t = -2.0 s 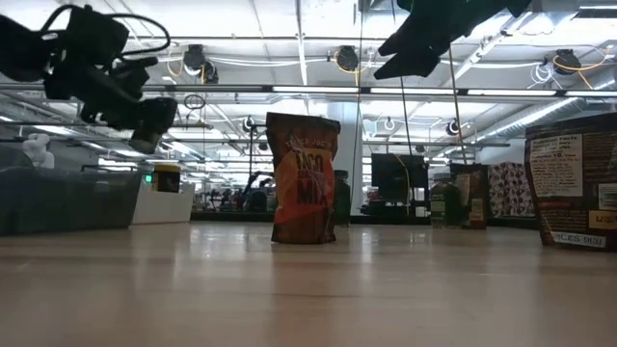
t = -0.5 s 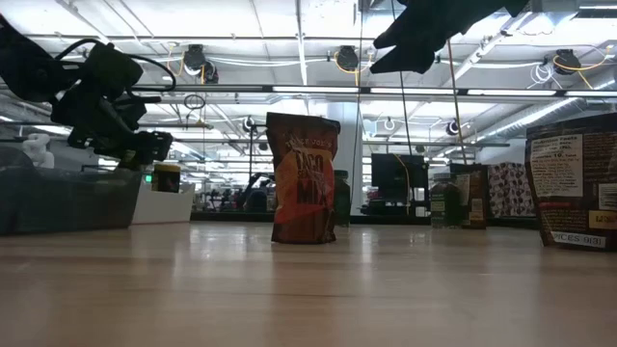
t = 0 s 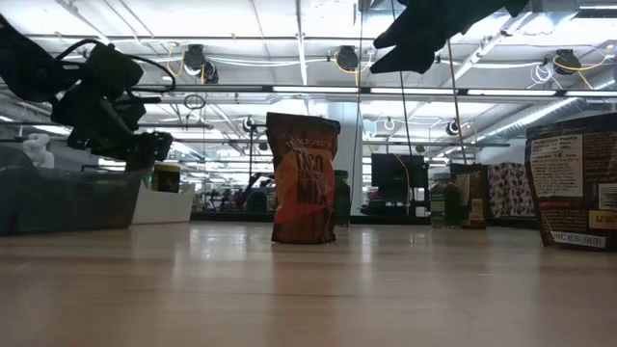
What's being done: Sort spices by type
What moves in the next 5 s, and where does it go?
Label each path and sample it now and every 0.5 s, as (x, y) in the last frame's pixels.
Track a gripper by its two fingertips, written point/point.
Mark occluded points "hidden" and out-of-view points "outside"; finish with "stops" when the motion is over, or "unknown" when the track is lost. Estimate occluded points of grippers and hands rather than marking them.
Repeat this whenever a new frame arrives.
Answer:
robot's left gripper: (134, 157)/(156, 160) (134, 157)/(157, 159) (137, 151)/(161, 153) (168, 115)/(187, 112) (218, 99)/(224, 87) (254, 101)/(259, 90) (274, 97)/(276, 86) stops
robot's right gripper: (374, 46)/(371, 69) (374, 46)/(371, 70) (373, 46)/(372, 71) (373, 48)/(372, 72) (370, 66)/(377, 84) (377, 97)/(386, 113) (461, 66)/(454, 98) (592, 58)/(567, 95) outside/(572, 106) outside/(593, 136) outside/(601, 172)

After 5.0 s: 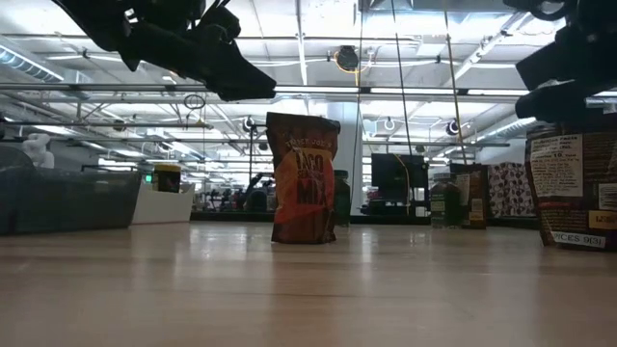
brown seasoning pouch with nutrition label: (578, 183) (579, 184) (580, 185) (577, 187) (573, 190) (569, 193) stops
yellow-lidded spice jar: hidden hidden (609, 82) (509, 103) (384, 128) (258, 154) hidden hidden hidden hidden hidden
robot's left gripper: (276, 93)/(275, 84) (276, 93)/(275, 84) (276, 94)/(275, 84) (273, 101)/(272, 92) (251, 108)/(249, 97) (227, 94)/(225, 81) (230, 92)/(230, 79) (231, 90)/(231, 78) (231, 90)/(231, 78) (233, 89)/(233, 76) (279, 123)/(281, 112)
robot's right gripper: outside/(599, 172) outside/(610, 171) outside/(614, 107) (498, 16)/(477, 30) (342, 66)/(328, 64) (275, 142)/(269, 137) (295, 169)/(287, 165) (320, 176)/(311, 174) (317, 175)/(308, 173) (323, 122)/(315, 127) (368, 50)/(361, 70)

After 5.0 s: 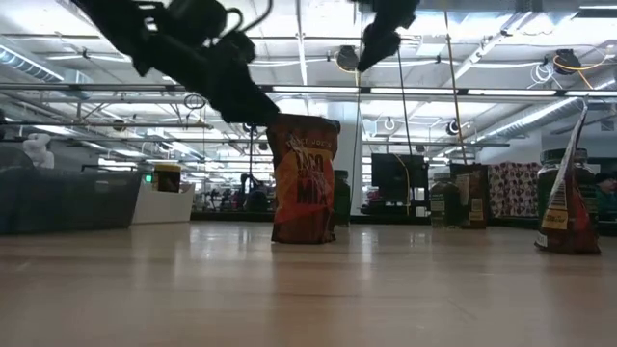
robot's left gripper: (279, 123)/(281, 112) (312, 140)/(313, 132) (315, 153)/(317, 146) (314, 158)/(317, 153) (317, 157)/(320, 151) (318, 151)/(320, 142) (315, 155)/(318, 150) (316, 153)/(319, 149) (317, 155)/(319, 149) (314, 163)/(316, 158) (315, 171)/(317, 167)
robot's right gripper: (368, 50)/(361, 70) (388, 89)/(386, 107) (386, 109)/(386, 125) stops

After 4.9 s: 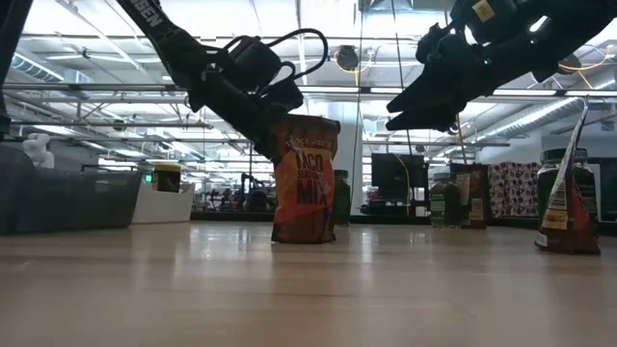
yellow-lidded spice jar: hidden hidden hidden (226, 120) (179, 122) (150, 136) (141, 143) (139, 168) (139, 185) (142, 190) (143, 191)
robot's left gripper: (315, 171)/(317, 167) (314, 171)/(316, 168) (310, 166)/(313, 164) (252, 104)/(256, 101) (188, 103)/(195, 104) (155, 121)/(169, 126) (145, 124)/(163, 128) (137, 152)/(158, 157) (139, 164)/(160, 168) (141, 165)/(163, 169) (141, 159)/(170, 165)

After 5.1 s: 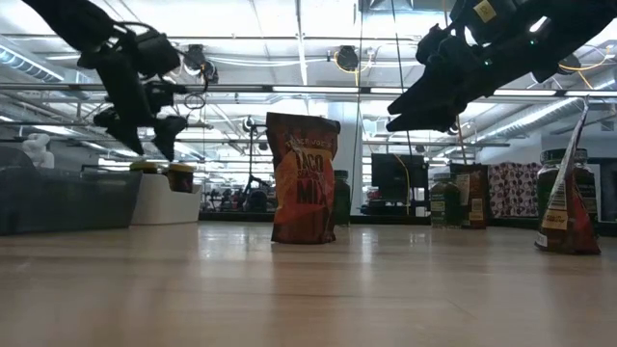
robot's left gripper: (145, 153)/(173, 159) (178, 126)/(203, 121) (251, 113)/(270, 101) (303, 136)/(315, 133) (305, 168)/(327, 161) (317, 167)/(339, 160) (312, 170)/(335, 166) (311, 172)/(333, 169) (308, 174)/(329, 172) stops

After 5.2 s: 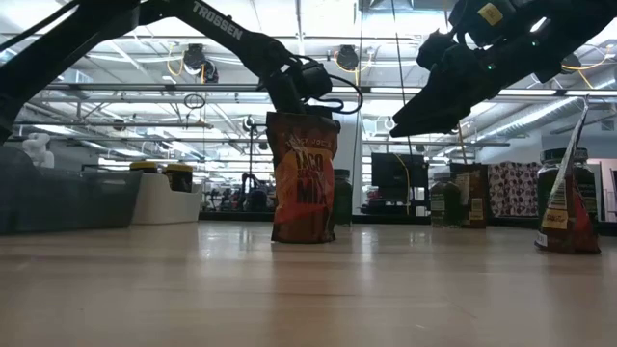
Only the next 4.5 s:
yellow-lidded spice jar: hidden hidden hidden hidden hidden hidden hidden (249, 152) (178, 172) (121, 184)
robot's left gripper: (308, 175)/(329, 172) (307, 175)/(327, 173) (311, 174)/(327, 172) (312, 174)/(324, 173) (311, 173)/(323, 171) (307, 151)/(318, 150) (292, 142)/(302, 141) (251, 109)/(260, 105) (179, 101)/(190, 98) (144, 128)/(156, 127)
robot's right gripper: (393, 121)/(391, 134) (393, 121)/(391, 134) (393, 121)/(391, 134) (393, 122)/(391, 134) (393, 121)/(391, 134) (393, 121)/(391, 134) (395, 123)/(392, 136) (403, 125)/(397, 139) (414, 125)/(404, 140) (408, 115)/(398, 132)

